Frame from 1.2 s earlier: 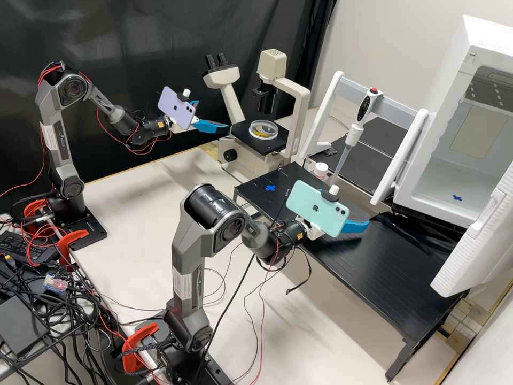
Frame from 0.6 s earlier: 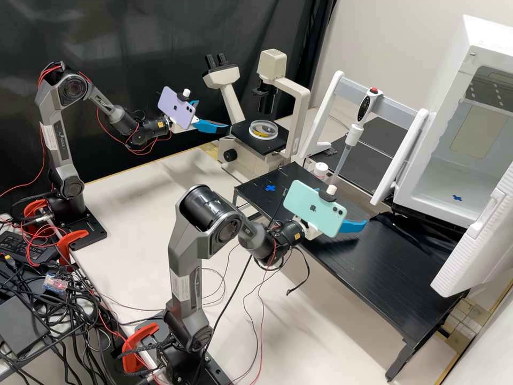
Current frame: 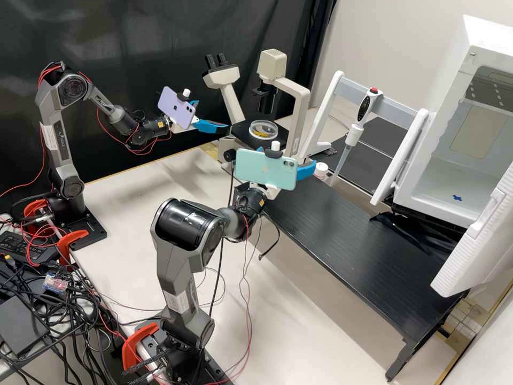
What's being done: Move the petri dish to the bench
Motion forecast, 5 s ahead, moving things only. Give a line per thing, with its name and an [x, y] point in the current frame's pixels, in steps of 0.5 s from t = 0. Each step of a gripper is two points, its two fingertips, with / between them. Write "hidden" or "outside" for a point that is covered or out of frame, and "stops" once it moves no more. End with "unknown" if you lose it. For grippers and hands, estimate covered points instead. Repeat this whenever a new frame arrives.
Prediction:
robot's right gripper: [314, 162]/[267, 148] [282, 135]/[235, 129] [283, 125]/[240, 115] [290, 136]/[251, 122] [289, 143]/[251, 131] [293, 132]/[253, 125] [287, 132]/[247, 124] [282, 138]/[257, 130] [283, 142]/[259, 133] [286, 142]/[262, 134] [290, 144]/[266, 135]

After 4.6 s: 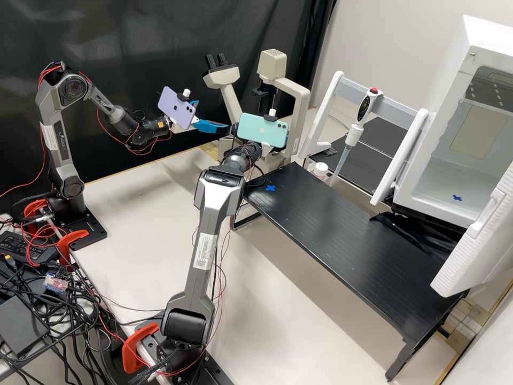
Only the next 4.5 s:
clear petri dish: hidden hidden hidden hidden hidden [271, 172] [273, 180] [275, 184] [271, 184] [268, 184]
robot's right gripper: [288, 143]/[263, 134] [291, 144]/[267, 136] [288, 144]/[262, 135] [289, 141]/[262, 129] [298, 159]/[270, 148] [291, 175]/[262, 166] [292, 185]/[263, 176] [292, 191]/[263, 181] [284, 188]/[254, 179] [292, 191]/[246, 178]

